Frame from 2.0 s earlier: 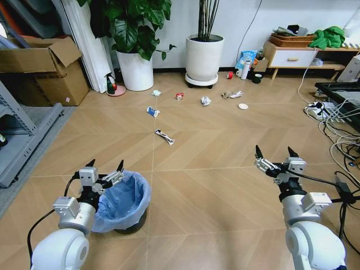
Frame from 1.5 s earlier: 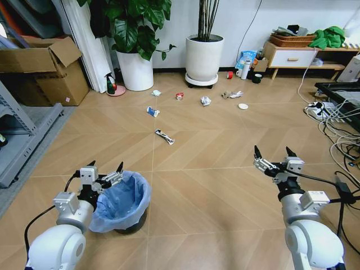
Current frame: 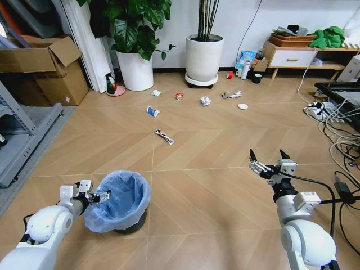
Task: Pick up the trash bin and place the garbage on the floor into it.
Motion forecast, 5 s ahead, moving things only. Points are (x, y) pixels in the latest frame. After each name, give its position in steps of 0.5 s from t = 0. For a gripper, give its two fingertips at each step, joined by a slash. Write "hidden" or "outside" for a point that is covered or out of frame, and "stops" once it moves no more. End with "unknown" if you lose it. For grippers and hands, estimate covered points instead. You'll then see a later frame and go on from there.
trash bin with blue liner: (119, 202) (119, 202) (120, 201) (130, 184) (122, 173) (121, 169) (122, 170) (123, 171) (123, 171) (124, 171) (123, 174)
long black and white wrapper: (165, 137) (165, 137) (165, 137) (165, 137) (165, 137) (166, 139) (170, 148) (177, 160) (186, 180) (194, 201) (199, 213)
blue and white carton: (153, 112) (153, 112) (153, 112) (153, 112) (153, 112) (154, 113) (157, 119) (161, 128) (167, 141) (173, 155) (176, 163)
light blue face mask: (156, 93) (156, 93) (156, 93) (156, 93) (156, 93) (157, 94) (160, 98) (164, 104) (169, 113) (173, 123) (176, 128)
crushed red can: (179, 96) (179, 96) (179, 96) (179, 96) (179, 96) (180, 97) (185, 102) (190, 108) (197, 118) (204, 128) (208, 134)
robot's left gripper: (91, 191)/(110, 192) (99, 194)/(108, 194) (104, 194)/(104, 194) (110, 176)/(110, 176) (92, 164)/(92, 164) (95, 165)/(95, 165) (95, 164)/(96, 164) (98, 165)/(98, 165) (99, 165)/(99, 165) stops
robot's right gripper: (279, 151)/(253, 150) (279, 151)/(253, 150) (279, 150)/(253, 150) (284, 147)/(259, 145) (286, 146)/(259, 145) (285, 146)/(258, 145) (284, 146)/(257, 145) (283, 146)/(257, 145) (283, 146)/(257, 145) (282, 146)/(256, 146) (263, 156)/(241, 159)

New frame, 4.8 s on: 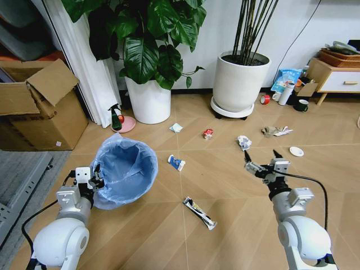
trash bin with blue liner: (124, 172) (123, 177) (124, 178) (125, 177) (125, 176) (126, 176) (128, 176) (130, 176) (137, 177) (145, 178) (151, 179)
long black and white wrapper: (200, 213) (199, 212) (198, 211) (198, 211) (198, 211) (197, 212) (195, 210) (192, 198) (175, 180) (158, 162) (143, 147)
robot's left gripper: (99, 166)/(99, 166) (99, 170)/(100, 170) (101, 172)/(101, 172) (101, 171)/(101, 171) (102, 171)/(102, 171) (103, 170)/(103, 170) (104, 170)/(104, 170) (106, 170)/(106, 170) (117, 175)/(117, 175) (132, 172)/(132, 172) (133, 170)/(133, 170)
robot's right gripper: (273, 150)/(248, 150) (245, 169)/(227, 176) (212, 196)/(198, 206) (204, 203)/(191, 212) (204, 207)/(190, 215) (200, 210)/(192, 214) (195, 213)/(194, 214) (195, 192)/(195, 192) (196, 136)/(196, 136) (156, 145)/(156, 145) (145, 148)/(141, 151)

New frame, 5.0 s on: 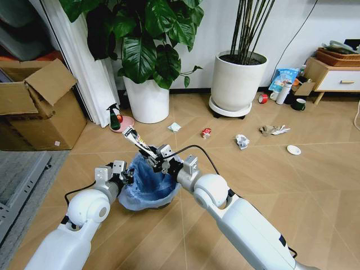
trash bin with blue liner: (151, 179) (143, 177) (136, 176) (136, 176) (137, 176) (137, 175) stops
long black and white wrapper: (143, 147) (142, 165) (142, 183) (142, 184) (143, 184) (143, 183) stops
blue and white carton: hidden hidden (175, 162) (176, 166) (177, 175) (183, 190) (193, 211) stops
light blue face mask: (174, 128) (174, 128) (174, 128) (175, 130) (176, 136) (181, 145) (189, 157) stops
crushed red can: (206, 133) (206, 133) (206, 133) (207, 136) (209, 142) (217, 152) (228, 166) stops
robot's left gripper: (133, 170)/(133, 170) (130, 168)/(130, 168) (117, 168)/(117, 168) (118, 167)/(118, 167) (118, 167)/(118, 167) (118, 167)/(118, 167) stops
robot's right gripper: (145, 148)/(141, 151) (157, 141)/(143, 151) (219, 141)/(201, 149) (231, 153)/(212, 159) (228, 151)/(210, 157) (228, 152)/(209, 158) (222, 160)/(205, 166) (211, 192)/(198, 202) (198, 203)/(187, 216) (198, 206)/(189, 214) (193, 207)/(191, 210)

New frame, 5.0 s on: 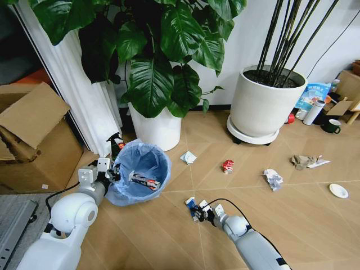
trash bin with blue liner: (138, 173) (140, 176) (146, 177) (150, 178) (150, 177) (148, 176) stops
long black and white wrapper: (145, 181) (146, 184) (153, 186) (156, 186) (156, 184) stops
blue and white carton: (193, 209) (193, 179) (177, 161) (163, 159) (153, 182) (148, 191) stops
light blue face mask: (188, 158) (188, 158) hidden hidden hidden hidden (189, 162) (191, 179) (191, 182) stops
crushed red can: (228, 167) (228, 167) (228, 167) (228, 167) (228, 167) hidden hidden (233, 191) (237, 195) stops
robot's left gripper: (119, 165)/(120, 165) (121, 167)/(121, 167) (129, 169)/(129, 169) (134, 169)/(135, 169) (134, 167)/(134, 167) (130, 168)/(130, 168) stops
robot's right gripper: (193, 207)/(191, 210) (192, 180)/(191, 181) (176, 136)/(175, 136) (159, 157)/(156, 160) (163, 150)/(151, 160) (211, 142)/(193, 149) (223, 153)/(206, 159) (225, 160)/(208, 165) (211, 175)/(197, 181) (203, 175)/(190, 181) (201, 179)/(189, 185)

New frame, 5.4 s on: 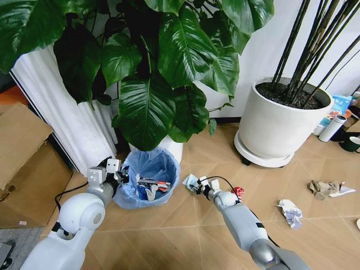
trash bin with blue liner: (147, 178) (147, 178) (147, 178) (149, 181) (151, 184) (152, 185) (153, 185) stops
long black and white wrapper: (154, 183) (154, 183) (154, 184) (155, 187) (157, 190) (158, 192) (160, 192) (160, 190) stops
blue and white carton: (146, 192) (146, 192) (146, 193) (147, 196) (149, 199) (151, 200) (153, 200) (153, 199) stops
light blue face mask: (191, 182) (192, 181) (196, 175) (198, 165) (196, 154) (182, 156) (161, 168) (162, 174) (168, 179) stops
robot's left gripper: (128, 167)/(128, 167) (128, 167)/(128, 167) (128, 167)/(128, 167) (129, 170)/(129, 170) (132, 174)/(132, 174) (136, 175)/(136, 176) (139, 174)/(139, 174) (138, 173)/(138, 173) stops
robot's right gripper: (197, 182)/(190, 185) (193, 184)/(193, 184) (199, 179)/(199, 179) (204, 165)/(203, 165) (202, 149)/(202, 149) (185, 166)/(185, 166) (167, 174)/(166, 174) (168, 171)/(160, 179) (199, 151)/(180, 163) (246, 161)/(227, 166) (244, 181)/(228, 180)

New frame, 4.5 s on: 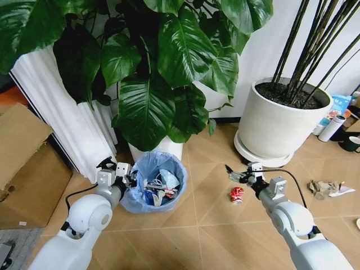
crushed red can: (237, 195) (237, 195) (237, 195) (237, 194) (236, 194) (212, 182) (189, 170) (169, 163) (167, 172) (165, 180) (164, 179)
robot's right gripper: (246, 161)/(227, 166) (244, 181)/(228, 180) (242, 192)/(227, 190) (239, 193)/(226, 191) (237, 193)/(230, 192) (239, 165)/(232, 165) (196, 143)/(187, 146) (168, 161)/(158, 166) (174, 159)/(155, 169) (209, 158)/(190, 165) (240, 163)/(221, 168)

